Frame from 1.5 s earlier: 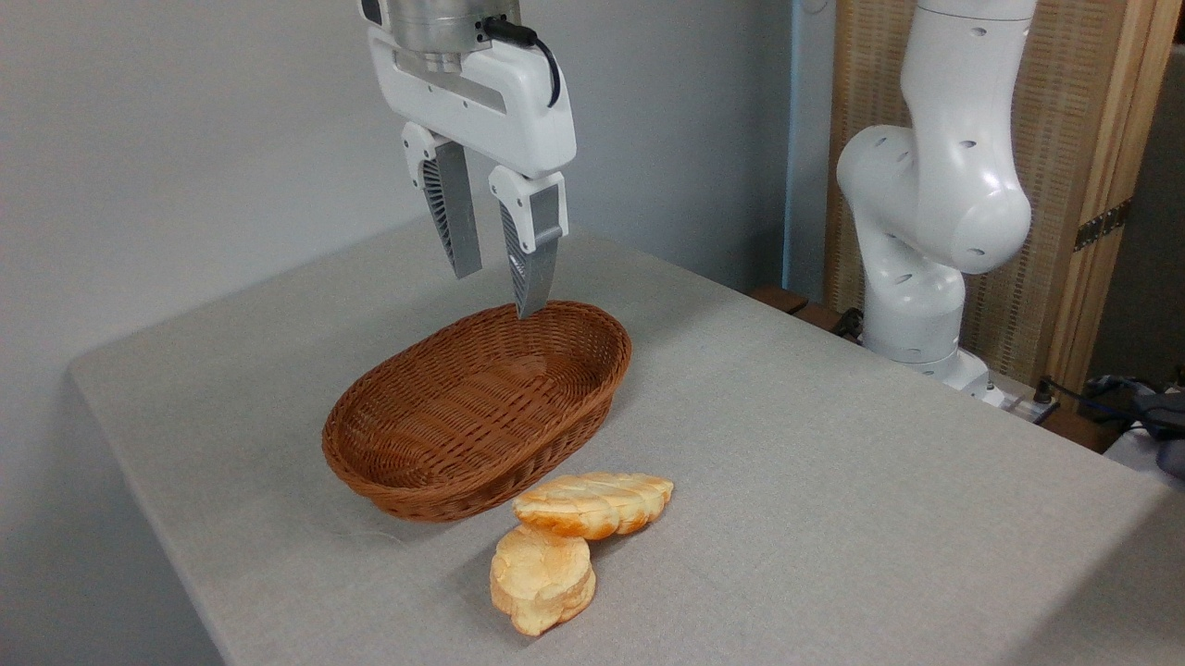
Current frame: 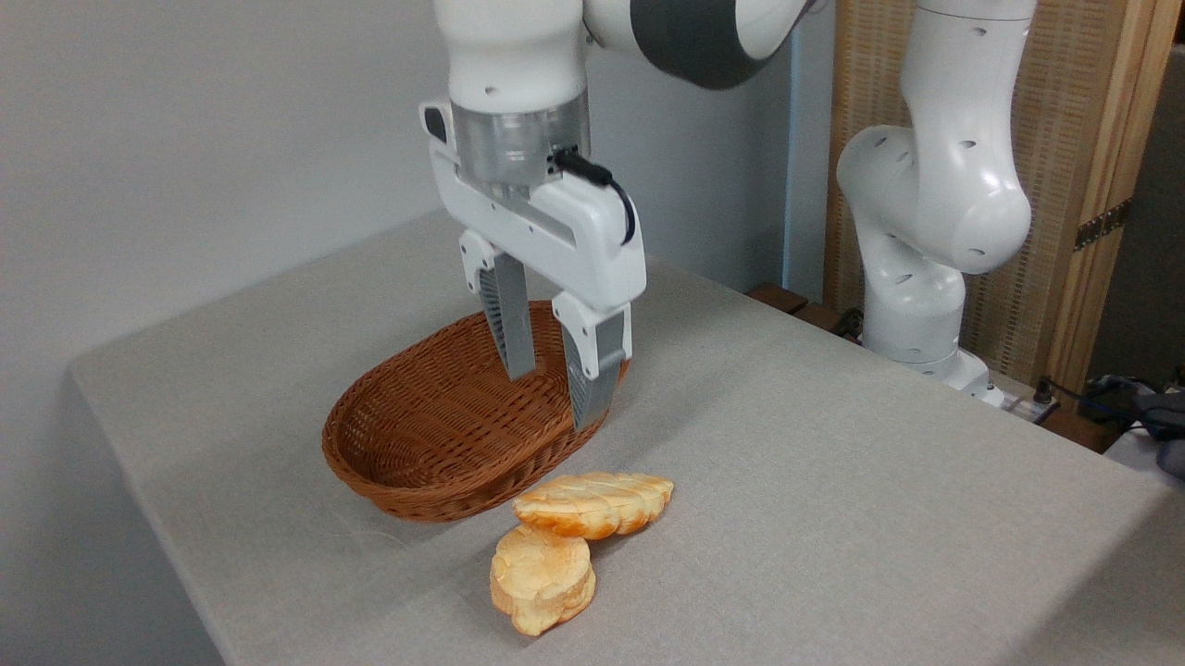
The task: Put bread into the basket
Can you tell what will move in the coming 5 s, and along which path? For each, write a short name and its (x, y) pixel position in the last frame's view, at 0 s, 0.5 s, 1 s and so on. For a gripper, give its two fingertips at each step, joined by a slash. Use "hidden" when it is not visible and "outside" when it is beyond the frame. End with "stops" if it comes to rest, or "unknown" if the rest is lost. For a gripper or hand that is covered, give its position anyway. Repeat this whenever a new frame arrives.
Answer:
long golden bread: (594, 505) (594, 505) (594, 505) (594, 505) (593, 506) (591, 507) (580, 477) (529, 415) (478, 364) (462, 364) (458, 435)
robot gripper: (520, 374)/(587, 426) (517, 443)/(581, 499) (515, 481)/(575, 536) (525, 494)/(580, 545) (528, 491)/(572, 535) (532, 489)/(564, 524) (523, 454)/(551, 484) (475, 386)/(501, 416) (427, 335)/(451, 366) (411, 319)/(440, 352) (405, 314)/(454, 361)

